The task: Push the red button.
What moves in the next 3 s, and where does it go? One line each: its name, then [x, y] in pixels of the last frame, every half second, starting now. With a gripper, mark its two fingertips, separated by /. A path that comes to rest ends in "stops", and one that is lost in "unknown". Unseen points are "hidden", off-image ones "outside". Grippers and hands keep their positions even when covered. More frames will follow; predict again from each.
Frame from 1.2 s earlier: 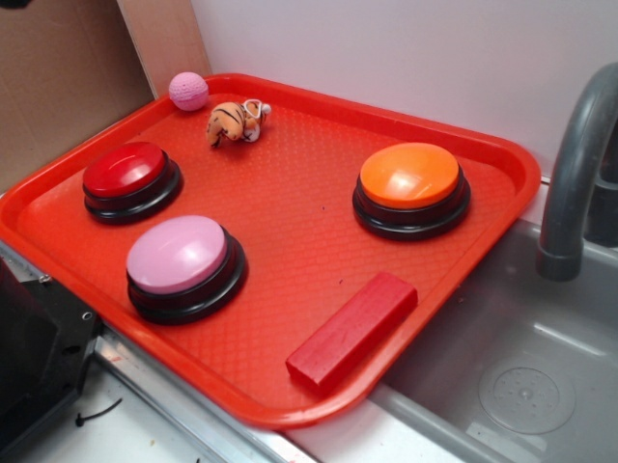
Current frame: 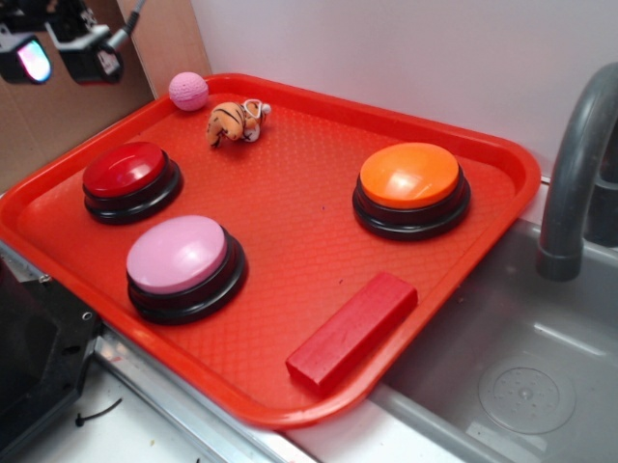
robot's right gripper: [53, 82]/[112, 82] [97, 139]/[152, 147] [110, 152]/[164, 161] [93, 147]/[148, 156] [89, 113]/[144, 120] [76, 95]/[131, 100] [63, 74]/[120, 78]

